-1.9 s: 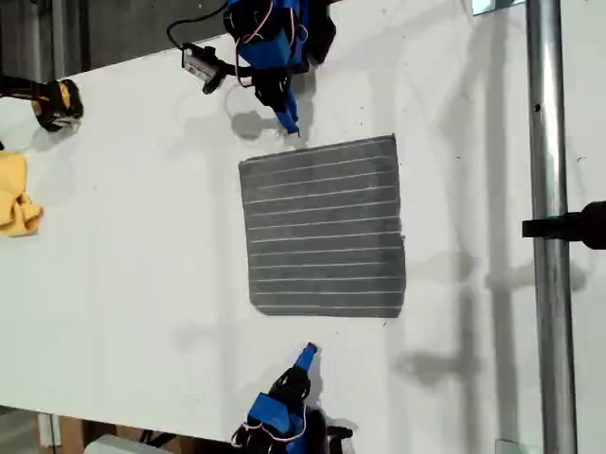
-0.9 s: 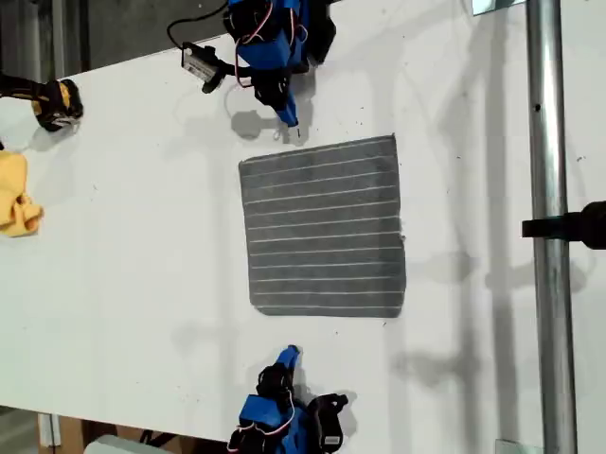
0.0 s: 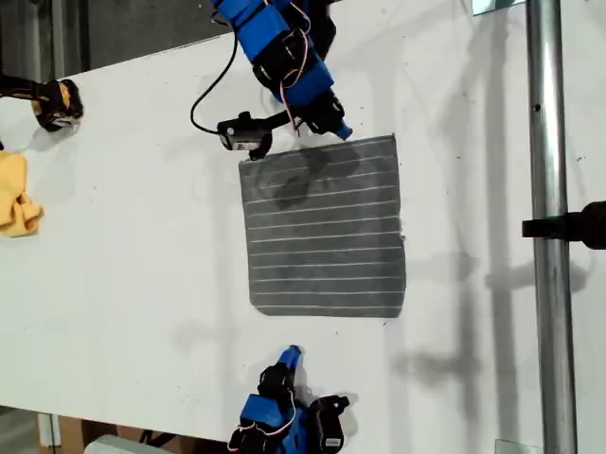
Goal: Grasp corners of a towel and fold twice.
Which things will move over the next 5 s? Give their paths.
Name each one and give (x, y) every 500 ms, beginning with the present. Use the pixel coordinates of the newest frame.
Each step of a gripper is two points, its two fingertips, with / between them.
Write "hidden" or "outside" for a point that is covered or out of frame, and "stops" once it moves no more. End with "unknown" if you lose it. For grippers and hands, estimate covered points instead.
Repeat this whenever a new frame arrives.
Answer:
robot's left gripper: (295, 345)/(295, 345) (295, 345)/(295, 345) (295, 345)/(295, 345) (295, 345)/(295, 345) (295, 345)/(295, 345) (295, 345)/(295, 345) (296, 345)/(296, 346) (307, 348)/(307, 349) (357, 299)/(356, 300) (388, 297)/(375, 314) (388, 301)/(371, 320)
robot's right gripper: (343, 139)/(343, 139) (392, 130)/(391, 130) (382, 135)/(369, 116) (377, 141)/(357, 112) (380, 141)/(364, 115) (379, 142)/(379, 141) (382, 147)/(382, 147) (378, 153)/(378, 153) stops

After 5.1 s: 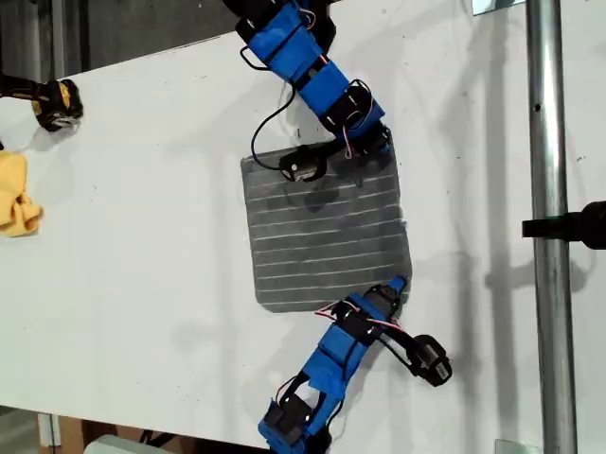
gray striped towel: (328, 224) (335, 229) (343, 234) (332, 237) (309, 237) (299, 237) (302, 236) stops
robot's left gripper: (390, 297)/(374, 316) (389, 290)/(388, 292) (396, 319)/(395, 321) (369, 315)/(368, 316) (279, 301)/(279, 303) (300, 305)/(300, 306) (314, 305)/(312, 311) (306, 329)/(297, 358) (294, 348)/(291, 375) (295, 357)/(297, 380) (304, 349)/(308, 363)
robot's right gripper: (377, 153)/(377, 153) (377, 153)/(377, 153) (396, 146)/(396, 146) (363, 155)/(363, 155) (275, 173)/(275, 173) (298, 170)/(298, 169) (309, 167)/(309, 167) (309, 160)/(309, 160) (290, 158)/(283, 135) (298, 110)/(298, 80) (307, 127)/(309, 96)

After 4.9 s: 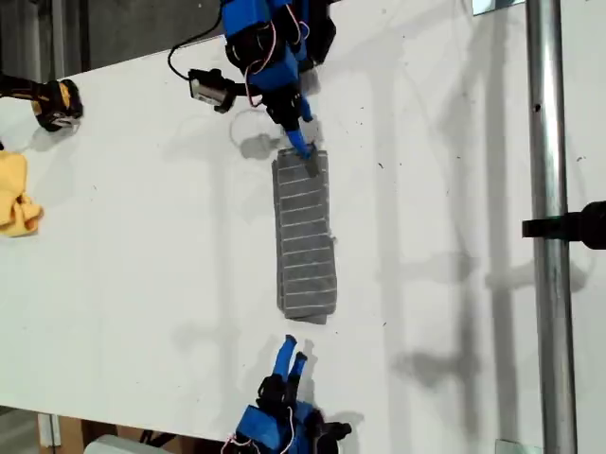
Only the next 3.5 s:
gray striped towel: (304, 236) (305, 236) (305, 234) (307, 205) (307, 169) (308, 191) (308, 200) (308, 203)
robot's left gripper: (300, 351)/(304, 366) (309, 347)/(313, 362) (310, 350)/(313, 367) (311, 351)/(314, 368) stops
robot's right gripper: (306, 126)/(309, 96) (302, 137)/(303, 102) (297, 171)/(294, 143) (292, 147)/(293, 146) (279, 108)/(280, 108) (297, 191)/(297, 190) (304, 220)/(303, 210) (268, 185)/(269, 175)

